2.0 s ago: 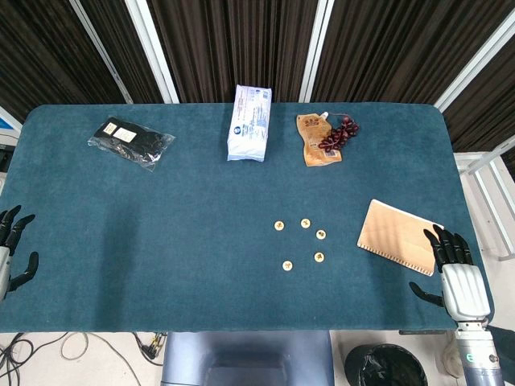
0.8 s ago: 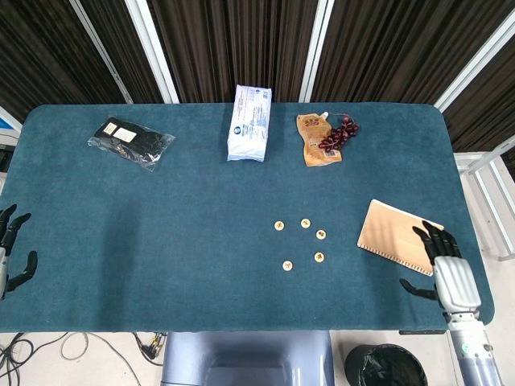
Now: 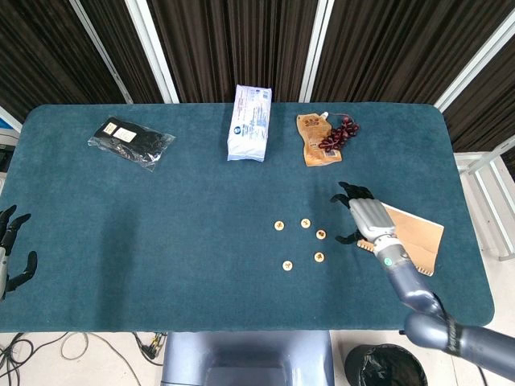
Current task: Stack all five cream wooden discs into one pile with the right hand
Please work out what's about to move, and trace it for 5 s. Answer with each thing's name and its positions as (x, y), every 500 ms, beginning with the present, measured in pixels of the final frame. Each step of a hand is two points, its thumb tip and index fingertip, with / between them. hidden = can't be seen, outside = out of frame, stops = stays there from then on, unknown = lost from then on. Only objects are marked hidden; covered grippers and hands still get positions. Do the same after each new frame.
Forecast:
cream wooden disc: (305, 223) (305, 223) (305, 223) (305, 223) (305, 223) (305, 223) (306, 222) (306, 222) (306, 222) (305, 220) (315, 228)
right robot hand: (336, 237)/(332, 200) (315, 230)/(312, 203) (308, 229)/(307, 209) (306, 229)/(306, 213) (305, 228)/(306, 216) (305, 228)/(306, 218) (304, 227)/(305, 217) (305, 227)/(306, 217) (305, 227)/(307, 217) (304, 224)/(306, 215) (314, 233)/(315, 223)

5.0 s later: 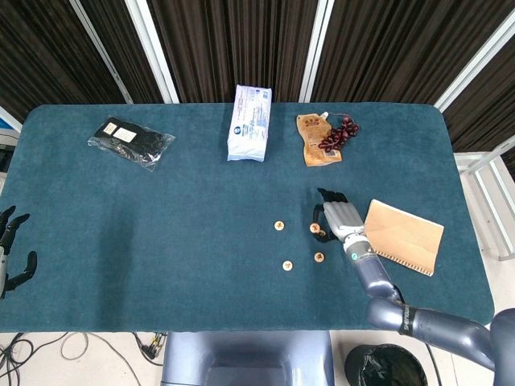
cream wooden disc: (315, 228) (324, 238) (324, 235) (322, 233) stops
right robot hand: (314, 233)/(315, 223) (324, 243)/(325, 232) (324, 241)/(325, 230) (322, 239)/(322, 228) stops

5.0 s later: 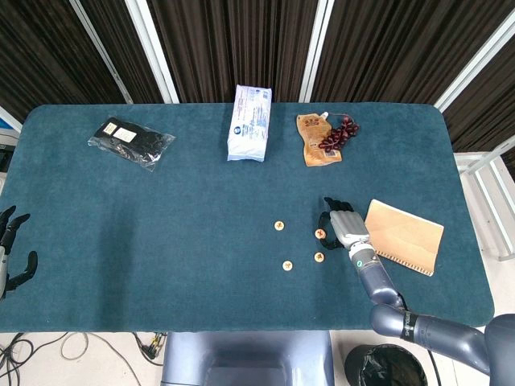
right robot hand: (320, 239)/(320, 228) (319, 240)/(318, 228) (317, 241)/(316, 228) (317, 241)/(316, 228) (313, 239)/(310, 221) (294, 231)/(290, 212) (282, 232)/(278, 216) (282, 233)/(279, 220) stops

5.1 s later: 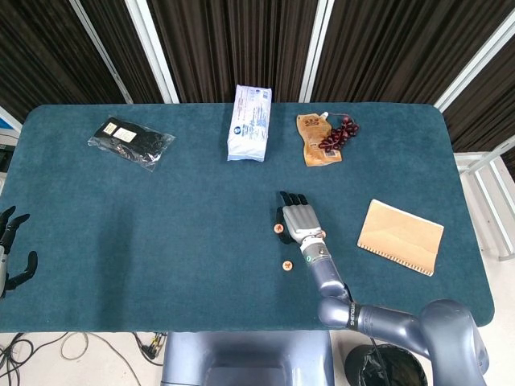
cream wooden disc: (278, 228) (277, 229) (280, 228) (297, 227) (319, 233) stops
right robot hand: (279, 233)/(278, 224) (279, 235)/(278, 224) (281, 233)/(280, 223) (298, 233)/(298, 222) (319, 238)/(320, 227) stops

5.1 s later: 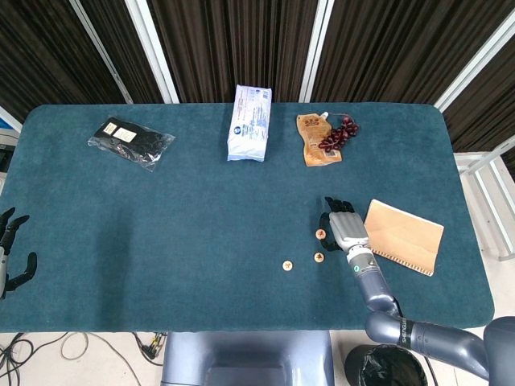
right robot hand: (321, 240)/(322, 228) (324, 238)/(322, 221) (330, 247)/(326, 222) (335, 260)/(330, 232) (332, 262)/(323, 238) (326, 265)/(315, 242) (324, 265)/(315, 246) (323, 265)/(316, 250) stops

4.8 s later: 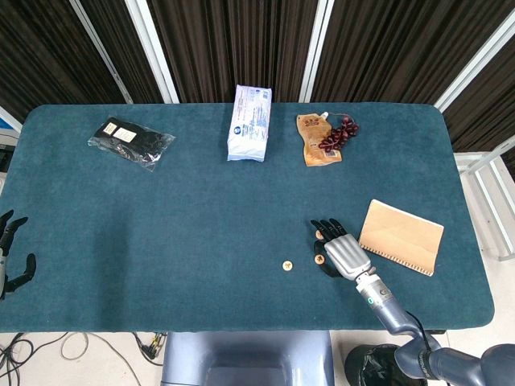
cream wooden disc: (319, 259) (319, 258) (320, 253) (321, 235) stops
right robot hand: (320, 265)/(316, 254) (321, 264)/(317, 252) (322, 259)/(319, 248) (323, 241)/(319, 229) stops

